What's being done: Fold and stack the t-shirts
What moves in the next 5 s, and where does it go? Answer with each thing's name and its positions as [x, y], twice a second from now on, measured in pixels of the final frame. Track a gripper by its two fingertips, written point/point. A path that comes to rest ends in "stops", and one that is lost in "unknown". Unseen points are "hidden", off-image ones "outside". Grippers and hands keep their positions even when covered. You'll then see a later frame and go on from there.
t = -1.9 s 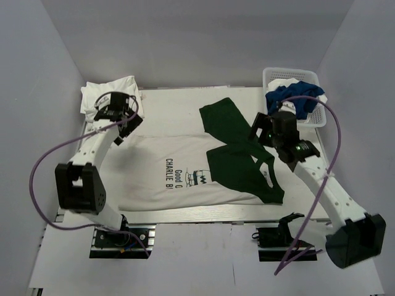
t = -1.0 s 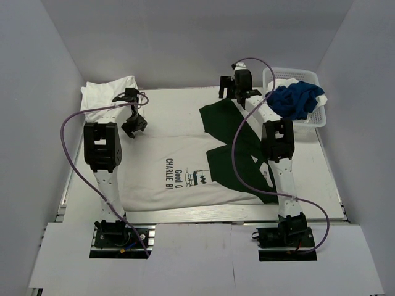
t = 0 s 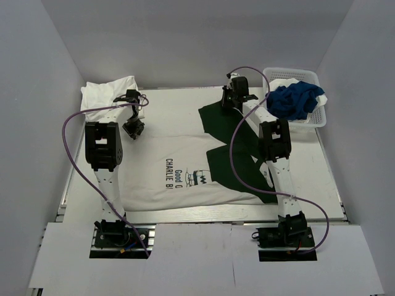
white and green printed t-shirt: [201, 163] [201, 166] [201, 171] [201, 176] [201, 180] [201, 183] [200, 183] [199, 183] [198, 183] [195, 177] [188, 167]
robot's left gripper: [134, 139]/[138, 136] [133, 141]/[133, 141] [132, 143]/[132, 143] [127, 159]/[127, 159] [128, 167]/[128, 167] [118, 178]/[134, 166] [132, 173]/[149, 161] [129, 187]/[145, 176] [121, 160]/[137, 147] [150, 175]/[168, 169] [147, 178]/[166, 172]
robot's right gripper: [221, 104]/[221, 104] [228, 112]/[228, 112] [242, 120]/[242, 120] [261, 142]/[261, 142] [268, 166]/[268, 166] [251, 175]/[272, 178] [230, 163]/[248, 162] [230, 172]/[248, 171] [233, 169]/[251, 171] [235, 156]/[251, 163] [214, 123]/[229, 128]

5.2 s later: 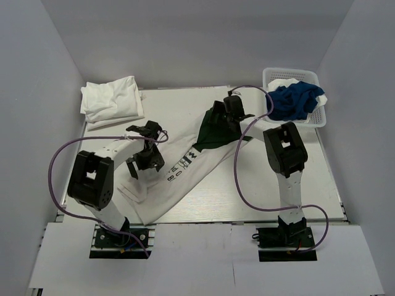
white and green printed t-shirt: [184, 162] [184, 162] [191, 157] [202, 145] [206, 139] [206, 139] [206, 139] [206, 139] [207, 138] [208, 137] [209, 128]
robot's left gripper: [138, 178]/[157, 171] [139, 190]/[160, 186] [160, 201]/[179, 200] [188, 177]/[207, 176] [163, 171]/[183, 167] [157, 185]/[174, 181] [170, 183]/[170, 183] [169, 184]/[169, 184] [167, 184]/[167, 184] [173, 177]/[173, 177] [185, 137]/[185, 137]
robot's right gripper: [210, 119]/[225, 122] [215, 128]/[232, 129] [211, 123]/[226, 126] [215, 98]/[228, 101] [214, 93]/[231, 90] [210, 170]/[227, 162] [212, 207]/[225, 194] [208, 201]/[214, 196] [212, 195]/[212, 195] [213, 198]/[213, 198] [218, 154]/[218, 154]

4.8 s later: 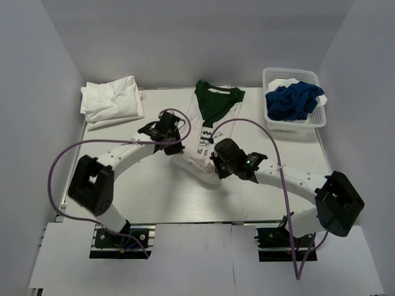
white and green printed t-shirt: [209, 132] [209, 122] [209, 121] stops
robot's left gripper: [182, 151]/[182, 151] [189, 117]/[189, 117] [195, 113]/[195, 113] [192, 112]/[192, 112] [191, 112]/[191, 112] [180, 105]/[196, 99] [176, 129]/[193, 124] [180, 137]/[195, 133] [180, 140]/[196, 136] [163, 151]/[179, 145] [177, 145]/[177, 145]
robot's right gripper: [216, 171]/[216, 171] [224, 135]/[224, 135] [229, 128]/[229, 128] [227, 118]/[227, 118] [226, 116]/[226, 116] [218, 119]/[233, 114] [208, 131]/[220, 127] [210, 137]/[223, 137] [224, 128]/[239, 127] [217, 152]/[231, 152] [222, 151]/[222, 151]

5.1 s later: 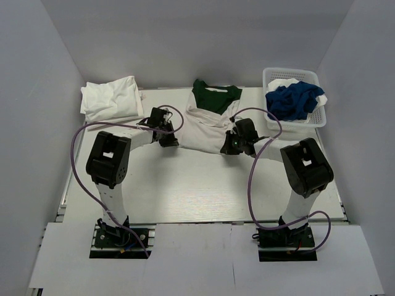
white and green printed t-shirt: [210, 119] [211, 137] [213, 138] [212, 129] [214, 126] [216, 123] [215, 125] [208, 142] [204, 161] stops
robot's left gripper: [178, 144]/[178, 144] [175, 161]/[175, 161] [181, 147]/[181, 147] [184, 113]/[184, 113] [195, 95]/[195, 95] [194, 97]/[208, 91] [200, 117]/[215, 114] [192, 153]/[206, 150] [170, 140]/[189, 136] [176, 144]/[178, 143] [178, 137]/[179, 137]
robot's right gripper: [222, 151]/[222, 151] [225, 171]/[225, 171] [229, 165]/[229, 165] [235, 135]/[235, 135] [240, 120]/[240, 120] [233, 106]/[247, 108] [218, 127]/[231, 128] [213, 159]/[226, 158] [218, 144]/[234, 143] [220, 140]/[232, 140] [226, 138]/[226, 138]

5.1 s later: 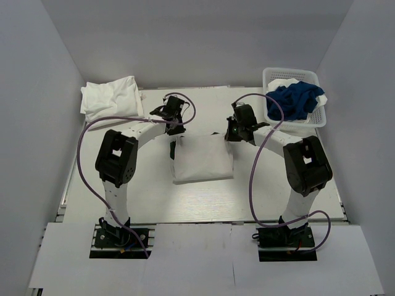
white and green printed t-shirt: [202, 158] [202, 158] [202, 157] [201, 157] [198, 157] [196, 156] [196, 156] [200, 154] [195, 139] [170, 119] [146, 101]
robot's left gripper: [177, 132]/[181, 132] [174, 137]/[179, 136] [177, 136]/[177, 136] [171, 134]/[171, 134] [167, 137]/[167, 137] [155, 137]/[169, 132] [157, 153]/[174, 147] [175, 159]/[181, 158] [178, 140]/[178, 140] [152, 108]/[153, 108] [128, 82]/[129, 82]
robot's right gripper: [226, 137]/[226, 137] [225, 136]/[225, 136] [226, 137]/[226, 137] [226, 132]/[226, 132] [222, 135]/[222, 135] [214, 131]/[227, 130] [214, 132]/[228, 130] [215, 137]/[228, 135] [219, 137]/[234, 135] [223, 137]/[239, 134] [224, 137]/[239, 134]

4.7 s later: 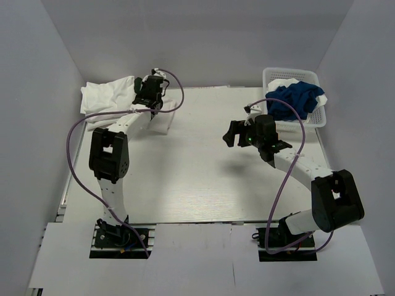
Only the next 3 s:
white and green printed t-shirt: [154, 110] [137, 93] [124, 91] [118, 94] [114, 96] stops
robot's left gripper: [138, 98]/[139, 98] [124, 69]/[125, 69] [112, 74]/[113, 74] [95, 87]/[96, 87] [81, 92]/[95, 91] [79, 93]/[97, 89] [136, 120]/[153, 113]

